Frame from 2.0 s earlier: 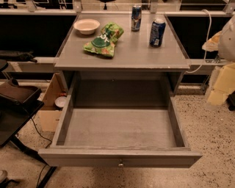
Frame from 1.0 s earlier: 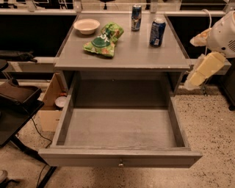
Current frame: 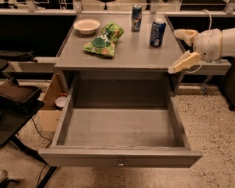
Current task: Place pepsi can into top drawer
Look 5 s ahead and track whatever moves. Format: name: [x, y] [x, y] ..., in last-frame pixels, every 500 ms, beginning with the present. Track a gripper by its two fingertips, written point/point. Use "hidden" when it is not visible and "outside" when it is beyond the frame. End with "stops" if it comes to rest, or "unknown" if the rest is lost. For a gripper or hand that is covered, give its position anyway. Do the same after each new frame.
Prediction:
blue pepsi can: [158, 33] [158, 33] [158, 33] [158, 33] [158, 33] [158, 33] [158, 33] [158, 33] [156, 33] [155, 33] [161, 29]
robot gripper: [170, 71]/[175, 33] [169, 68]/[176, 30] [168, 64]/[176, 28] [157, 54]/[175, 28] [153, 41]/[180, 22] [155, 33]/[184, 18] [151, 30]/[181, 18] [146, 30]/[170, 21] [147, 29]/[164, 23] [148, 29]/[161, 23] [153, 25]/[167, 19]

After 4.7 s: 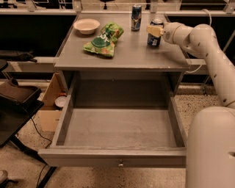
blue pepsi can: [155, 33] [164, 28] [172, 41] [175, 64] [164, 89] [141, 97] [137, 96] [133, 99] [123, 110] [118, 113] [116, 114]
robot gripper: [148, 29]/[161, 23] [155, 23]/[170, 17] [164, 37]/[178, 29] [166, 62]/[179, 51] [155, 90]/[167, 76] [132, 98]/[141, 85] [128, 98]/[136, 85] [125, 101]/[133, 88] [116, 113]/[122, 99] [111, 115]/[117, 102] [110, 116]/[115, 103]

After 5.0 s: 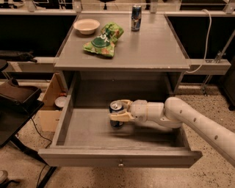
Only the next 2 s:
robot gripper: [110, 116]/[115, 103] [109, 118]/[114, 101] [113, 119]/[121, 94] [124, 116]/[132, 84] [142, 103]/[145, 69]

